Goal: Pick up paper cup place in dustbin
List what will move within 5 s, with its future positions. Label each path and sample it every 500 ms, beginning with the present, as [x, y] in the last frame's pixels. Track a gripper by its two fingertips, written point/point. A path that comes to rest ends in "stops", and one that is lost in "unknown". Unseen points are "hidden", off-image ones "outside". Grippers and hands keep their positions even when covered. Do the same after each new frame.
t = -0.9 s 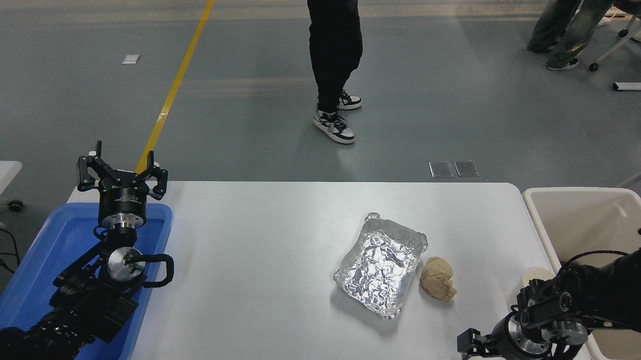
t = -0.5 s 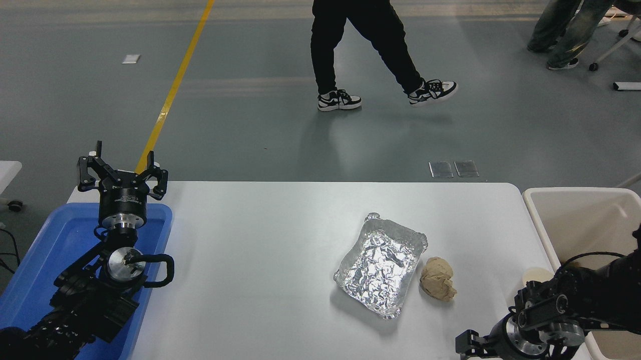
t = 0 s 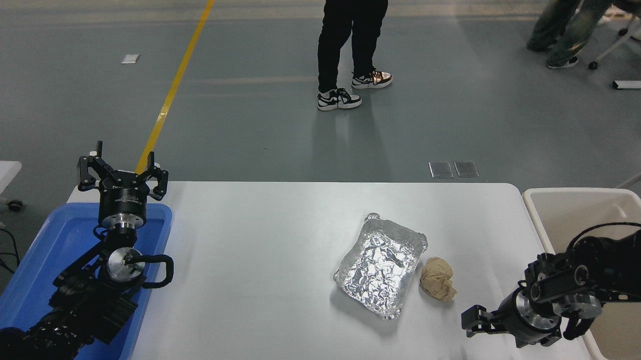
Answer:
white paper cup: hidden [536, 291] [536, 291] [536, 291] [536, 291] [536, 291] [538, 288] [555, 266] [586, 183] [621, 169] hidden
robot's right gripper: [475, 332]/[522, 342] [497, 240]/[551, 249] [507, 218]/[566, 225] [545, 243]/[600, 238] [547, 273]/[596, 267] [556, 291]/[579, 289] [560, 288]/[560, 288] [574, 271]/[574, 271] [614, 181]/[614, 181] outside outside

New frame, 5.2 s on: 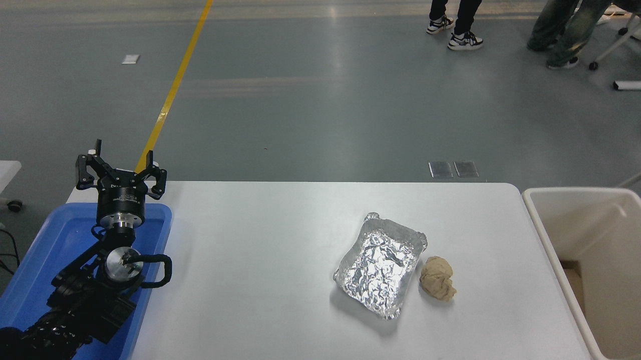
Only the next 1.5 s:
robot's right gripper: outside [627, 264]/[632, 267] [597, 264]/outside [565, 200]/[614, 215]

